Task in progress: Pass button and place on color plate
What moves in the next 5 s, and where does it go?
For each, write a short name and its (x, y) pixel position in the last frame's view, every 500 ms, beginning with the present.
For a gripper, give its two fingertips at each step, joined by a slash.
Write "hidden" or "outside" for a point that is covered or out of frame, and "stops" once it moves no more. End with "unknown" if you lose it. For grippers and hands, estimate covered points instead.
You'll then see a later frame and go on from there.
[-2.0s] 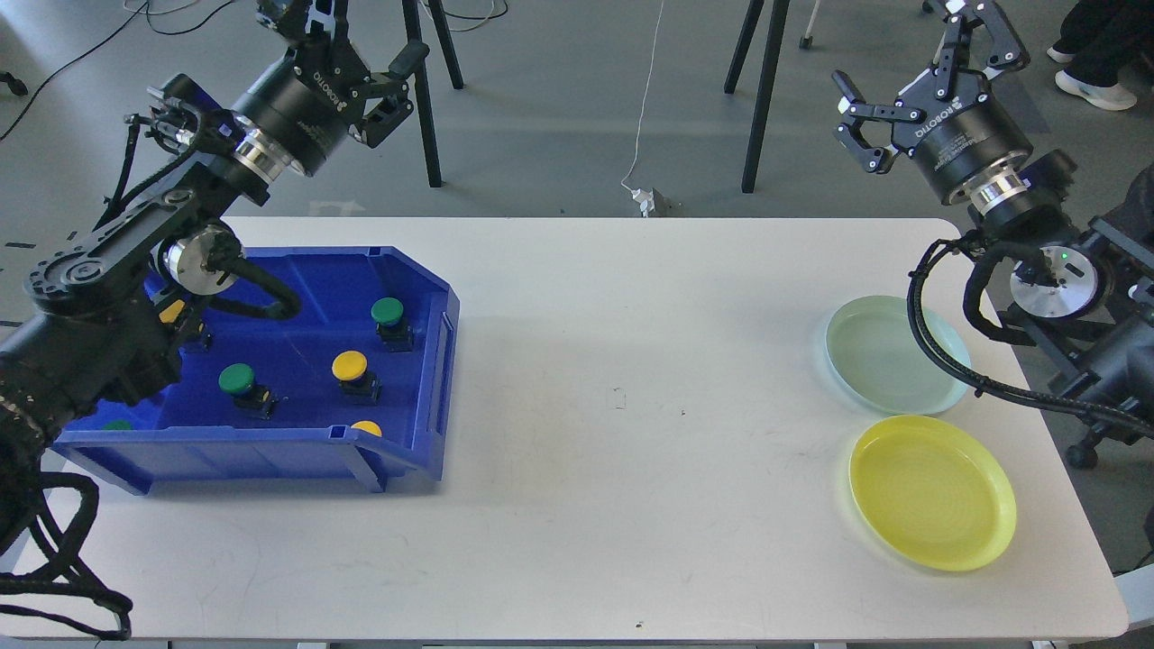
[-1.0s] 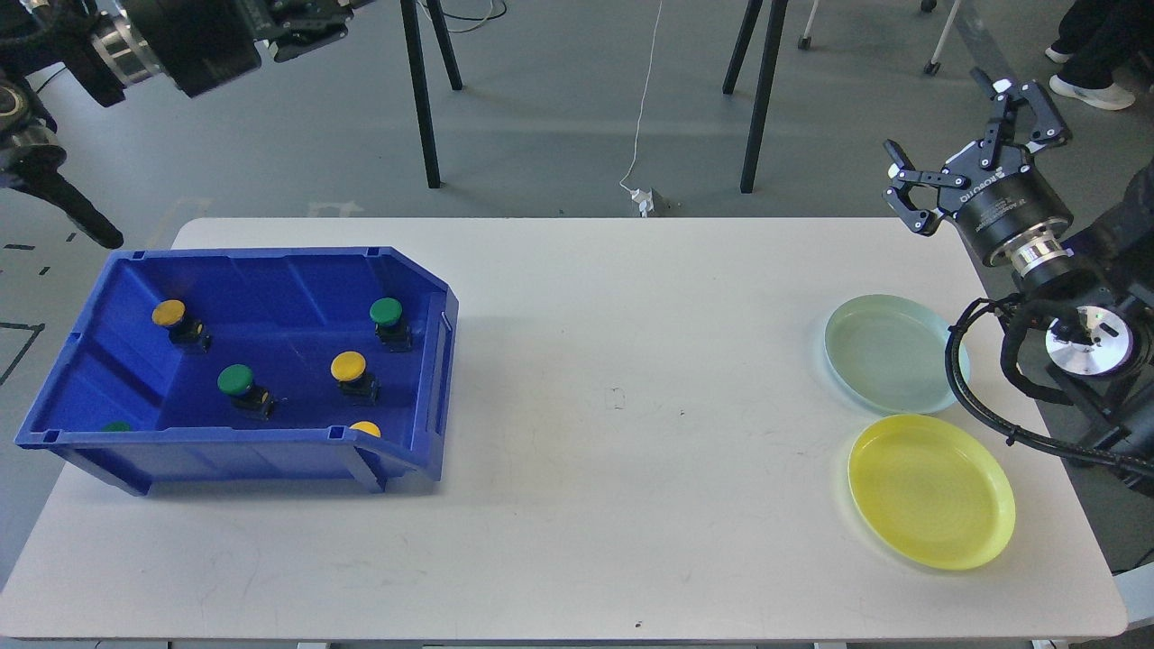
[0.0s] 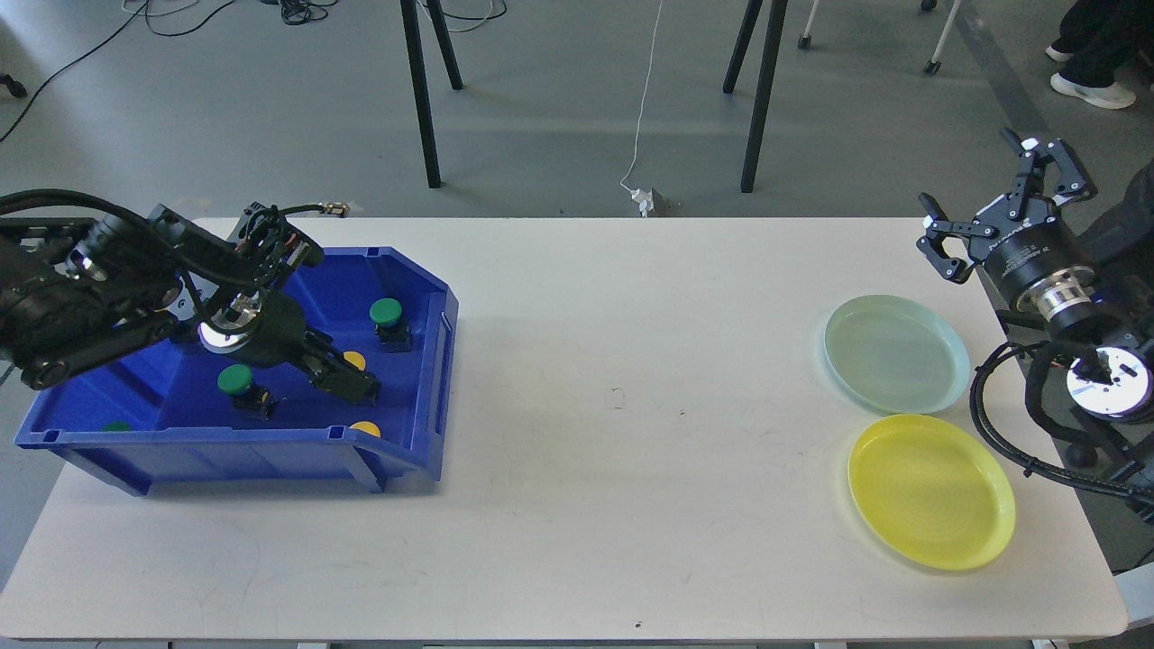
yellow push button: (355, 377) (355, 377) (358, 376) (362, 375) (367, 375) (428, 322) (547, 224) (604, 177) (602, 177) (600, 177) (733, 253)
robot's left gripper: (365, 385)/(318, 346) (368, 387)/(319, 354) (357, 391)/(332, 374) (373, 390)/(334, 364) (367, 373)/(361, 370) (367, 259)/(364, 258) (569, 147)/(569, 151) (585, 170)/(585, 174) (584, 168)/(584, 173) (580, 154)/(578, 189) (570, 144)/(567, 208)
robot's right gripper: (1003, 132)/(927, 192) (1003, 146)/(928, 205) (1002, 165)/(928, 222) (1003, 173)/(930, 229) (1008, 182)/(935, 238) (1113, 112)/(1015, 167) (845, 129)/(789, 208) (681, 116)/(645, 199) (631, 127)/(604, 204) (613, 153)/(613, 153) (658, 169)/(658, 169)

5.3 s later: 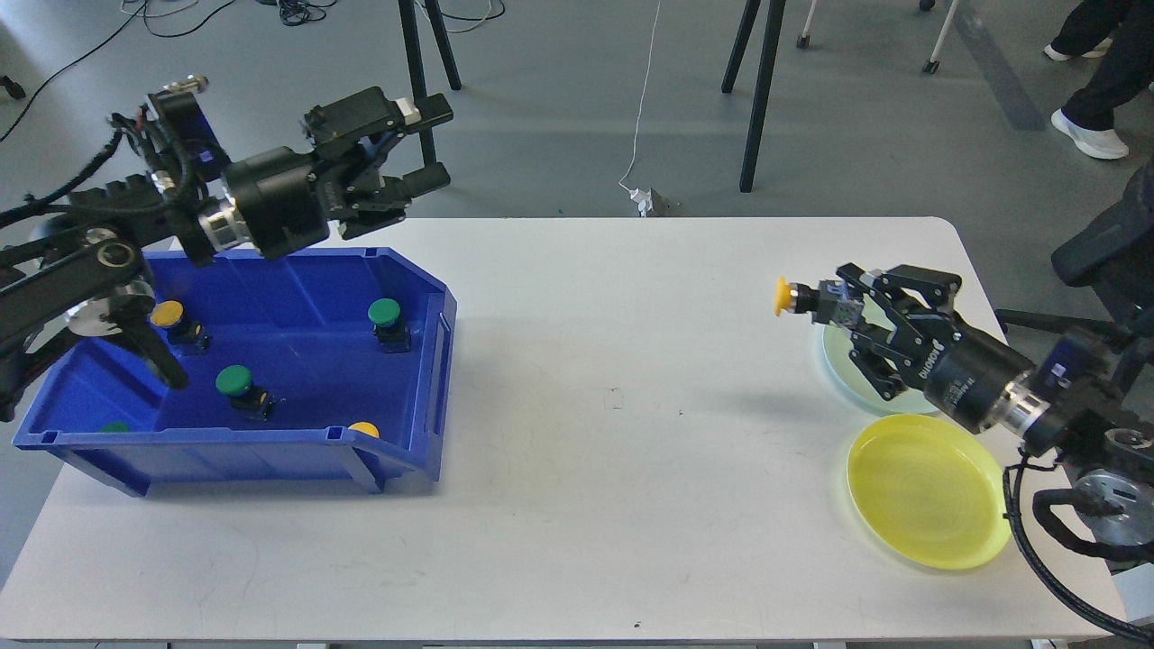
yellow push button: (817, 301) (936, 441) (937, 489) (929, 498) (928, 502) (927, 505) (936, 504) (946, 504) (936, 504) stops
green push button: (245, 389) (245, 389) (245, 389) (248, 388) (251, 387) (259, 379) (263, 377) (266, 377) (306, 316) (445, 188) (567, 118)
robot's left gripper: (428, 117)/(427, 180) (278, 287)/(219, 264) (266, 350)/(208, 320) (269, 377)/(210, 353) (262, 389)/(222, 373) (235, 390)/(233, 389) (261, 398)/(208, 378) (283, 384)/(240, 369) (271, 357)/(269, 356) (389, 119)/(389, 121) (550, 129)/(549, 131)
robot's right gripper: (847, 295)/(847, 295) (969, 447)/(968, 453) (986, 425)/(974, 490) (988, 429)/(974, 495) (985, 439)/(969, 505) (985, 444)/(969, 510) (986, 452)/(971, 519) (990, 461)/(973, 528) (992, 467)/(975, 535) (1030, 266)/(981, 339) (801, 75)/(745, 157)

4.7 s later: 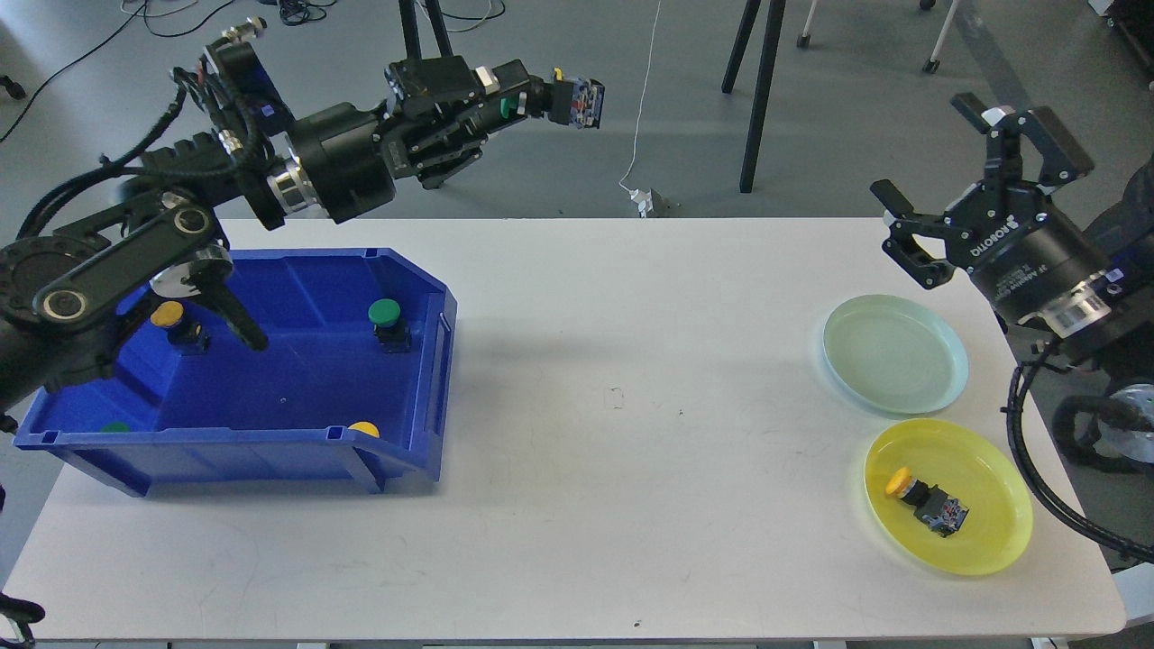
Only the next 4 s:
green push button: (552, 105) (582, 132) (582, 132) (581, 133) (598, 141) (805, 185) (994, 334) (942, 340) (898, 344)
robot's left gripper: (509, 90)/(509, 92) (551, 130)/(551, 133) (552, 130)/(551, 134) (551, 130)/(551, 134) (545, 107)/(540, 167) (544, 104)/(540, 165) (546, 105)/(542, 166) (544, 106)/(540, 167) (371, 0)/(402, 82)
robot's right gripper: (974, 109)/(899, 190) (696, 70)/(650, 155) (636, 83)/(594, 170) (590, 119)/(589, 122) (587, 126)/(587, 127) (821, 182)/(820, 183) (1002, 336)/(1001, 336) (990, 313)/(930, 359) (960, 201)/(889, 257)

